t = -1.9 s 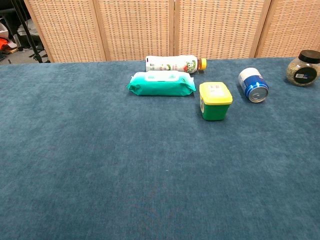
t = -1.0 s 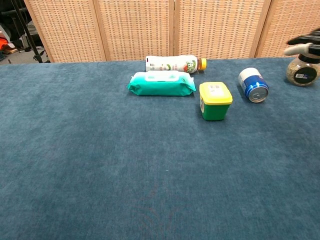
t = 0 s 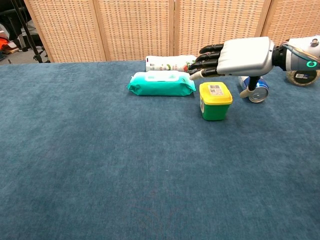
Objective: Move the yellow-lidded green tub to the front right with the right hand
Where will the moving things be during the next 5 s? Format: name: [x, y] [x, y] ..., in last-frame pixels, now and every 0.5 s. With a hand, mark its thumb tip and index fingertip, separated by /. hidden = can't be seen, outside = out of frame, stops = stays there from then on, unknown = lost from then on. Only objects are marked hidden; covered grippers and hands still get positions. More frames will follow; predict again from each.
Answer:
yellow-lidded green tub: [215, 101] [216, 101] [218, 103] [237, 87] [274, 95] [301, 112] [294, 124] [281, 127] [278, 128] stops
right robot hand: [241, 95]/[190, 78] [237, 105]/[189, 95] [231, 107]/[201, 101] [251, 94]/[220, 81] [286, 104]/[256, 80] [307, 125]/[282, 93] [290, 138]/[278, 103] [272, 132]/[260, 92] [277, 123]/[246, 78] [301, 135]/[252, 90] [303, 149]/[257, 105]

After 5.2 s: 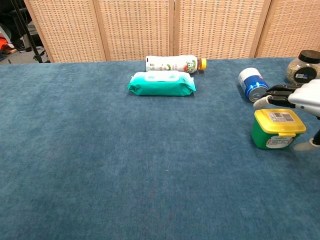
yellow-lidded green tub: [278, 128] [277, 129] [269, 127] [288, 143] [280, 132] [281, 131] [281, 131] [280, 131] [278, 133] [283, 142] [287, 139]
right robot hand: [294, 149]/[254, 106] [279, 141]/[254, 109] [273, 136]/[248, 104] [291, 142]/[263, 117] [295, 128]/[259, 87] [289, 135]/[254, 85] [278, 145]/[251, 100] [276, 141]/[262, 109] [275, 140]/[260, 111] [280, 139]/[262, 121] [284, 128]/[263, 110]

